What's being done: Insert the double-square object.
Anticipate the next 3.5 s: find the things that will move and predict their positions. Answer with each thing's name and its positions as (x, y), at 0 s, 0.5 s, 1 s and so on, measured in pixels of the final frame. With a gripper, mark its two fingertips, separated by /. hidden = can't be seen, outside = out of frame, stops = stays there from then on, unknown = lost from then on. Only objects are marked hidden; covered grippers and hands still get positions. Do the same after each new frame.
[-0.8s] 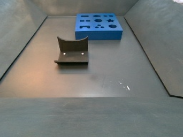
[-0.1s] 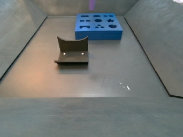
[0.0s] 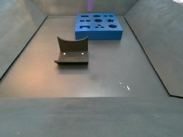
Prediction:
purple double-square peg: (91, 2) (87, 5) (83, 8) (84, 8) (85, 9) (85, 10) (84, 11) (85, 13)
robot gripper: outside outside (86, 4)/(81, 4) (85, 5)/(83, 4) (85, 6)/(84, 5) (84, 7)/(85, 6) (84, 8)/(85, 6) (85, 11)/(85, 9)

